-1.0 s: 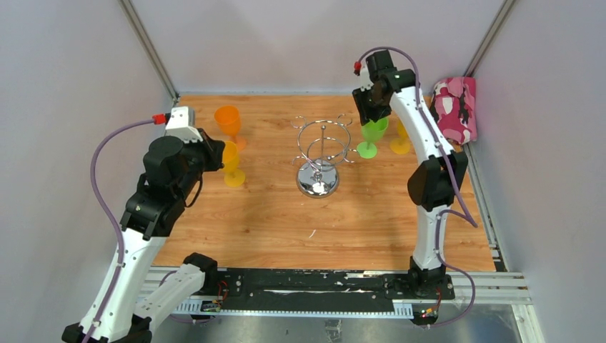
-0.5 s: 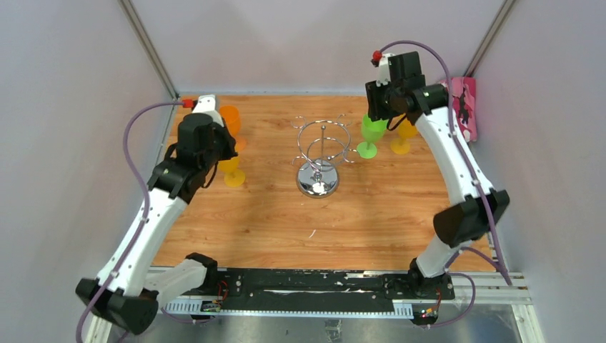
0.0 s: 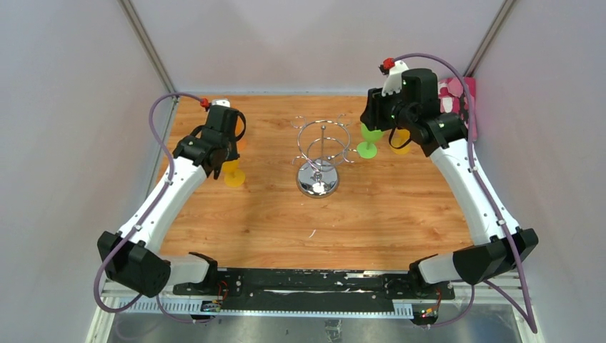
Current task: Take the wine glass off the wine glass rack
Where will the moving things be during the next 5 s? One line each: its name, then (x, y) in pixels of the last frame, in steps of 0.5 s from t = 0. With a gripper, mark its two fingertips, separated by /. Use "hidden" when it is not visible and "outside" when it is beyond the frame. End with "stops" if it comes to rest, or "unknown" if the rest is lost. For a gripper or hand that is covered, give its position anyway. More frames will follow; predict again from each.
yellow plastic wine glass: (230, 162) (230, 162) (226, 166) (244, 153) (264, 131) (267, 127) stops
robot's left gripper: (221, 152)/(229, 151) (226, 157)/(234, 157) (236, 157)/(236, 157) (252, 136)/(252, 136) (271, 120)/(271, 120) (274, 114)/(275, 114) (275, 116)/(276, 116) (275, 116)/(276, 116) (272, 116)/(279, 117) (269, 111)/(279, 111) (260, 93)/(272, 93)

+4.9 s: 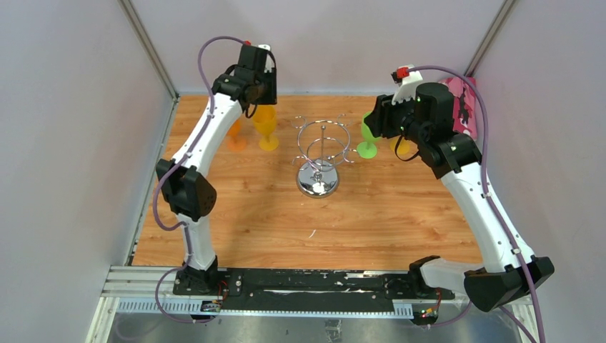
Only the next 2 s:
robot's left gripper: (263, 98)/(274, 98) (234, 79)/(252, 78) (208, 88)/(230, 87) (202, 122)/(224, 121) (198, 131)/(221, 130)
robot's right gripper: (365, 119)/(377, 116) (366, 118)/(382, 114) (368, 117)/(386, 113) (382, 130)/(404, 128) (403, 132)/(426, 134)

